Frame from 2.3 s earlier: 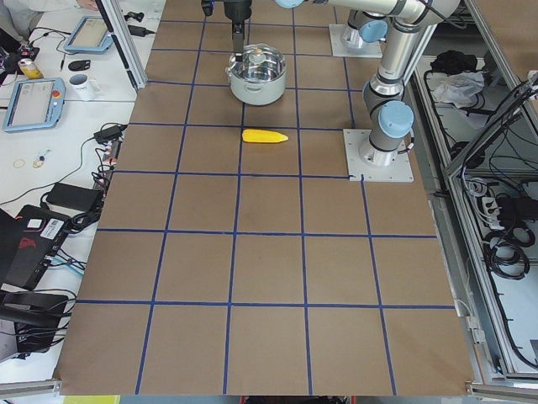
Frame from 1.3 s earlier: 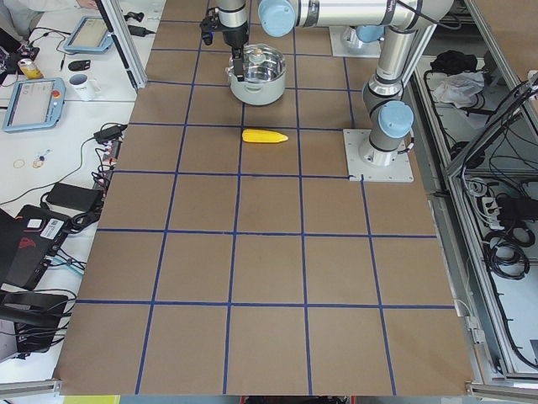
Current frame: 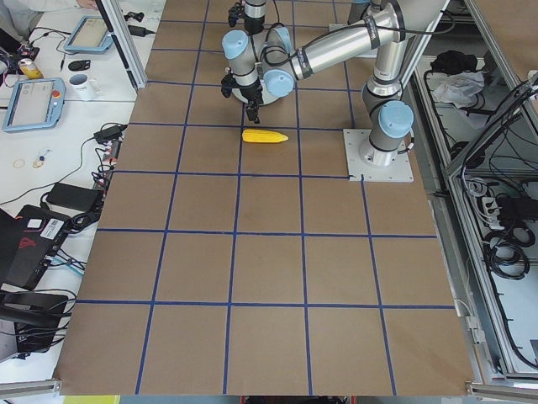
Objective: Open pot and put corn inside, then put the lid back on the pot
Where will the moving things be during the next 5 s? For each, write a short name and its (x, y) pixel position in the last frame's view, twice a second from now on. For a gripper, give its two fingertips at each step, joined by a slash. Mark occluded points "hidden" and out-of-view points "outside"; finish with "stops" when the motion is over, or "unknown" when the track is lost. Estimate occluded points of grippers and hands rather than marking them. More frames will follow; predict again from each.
yellow corn cob: (264, 136) (264, 136) (264, 136) (264, 136) (264, 136) (264, 136) (263, 135) (263, 134) (258, 101) (253, 66) (253, 46)
glass pot lid: (257, 63) (257, 63) (255, 47) (253, 26) hidden hidden hidden hidden hidden hidden hidden
robot's left gripper: (258, 122)/(261, 105) (262, 127)/(266, 109) (261, 132)/(265, 114) (258, 138)/(263, 121) (258, 141)/(262, 124) (257, 143)/(262, 126) (259, 141)/(262, 130) (259, 139)/(260, 131) (255, 114)/(254, 108) (246, 75)/(244, 68) (249, 46)/(249, 39)
robot's right gripper: (250, 60)/(254, 47) (253, 61)/(256, 50) (256, 58)/(257, 50) (251, 27)/(252, 20) outside outside stops

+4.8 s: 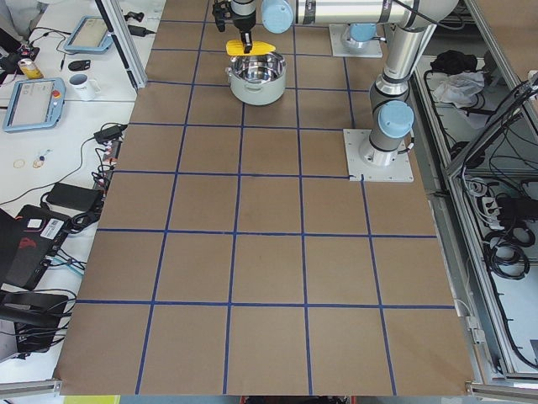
yellow corn cob: (250, 48) (256, 44) (256, 52) (256, 60) (256, 67) (255, 74) stops
robot's left gripper: (246, 54)/(245, 47) (251, 48)/(251, 41) (250, 58)/(251, 52) (251, 64)/(252, 58) (255, 65)/(256, 57) (253, 67)/(255, 51) (244, 70)/(246, 53) (236, 83)/(238, 66) (233, 88)/(237, 71) (233, 85)/(236, 68) (239, 77)/(243, 61)
robot's right gripper: outside outside outside outside outside outside outside outside (252, 28)/(253, 21) (256, 48)/(257, 42) (255, 54)/(256, 47)

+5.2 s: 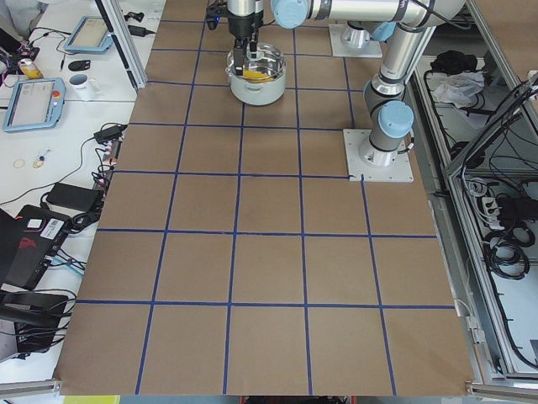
robot's right gripper: (254, 56)/(254, 49) (254, 57)/(255, 49) (255, 58)/(256, 51) (255, 58)/(256, 51) (255, 58)/(256, 50) (255, 58)/(256, 51) (255, 58)/(256, 51) (256, 58)/(257, 51) (256, 58)/(257, 51) (255, 59)/(256, 48) (252, 47)/(254, 34)

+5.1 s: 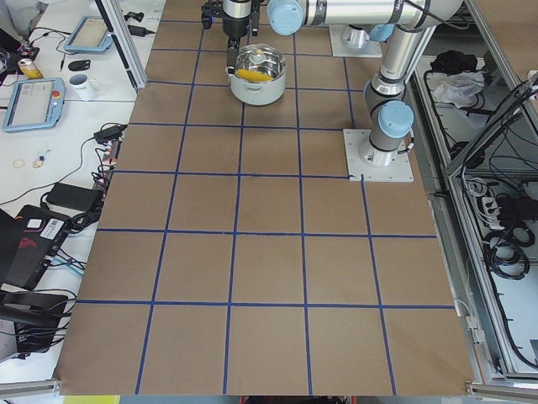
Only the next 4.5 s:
robot's right gripper: (253, 38)/(254, 25) outside outside outside stops

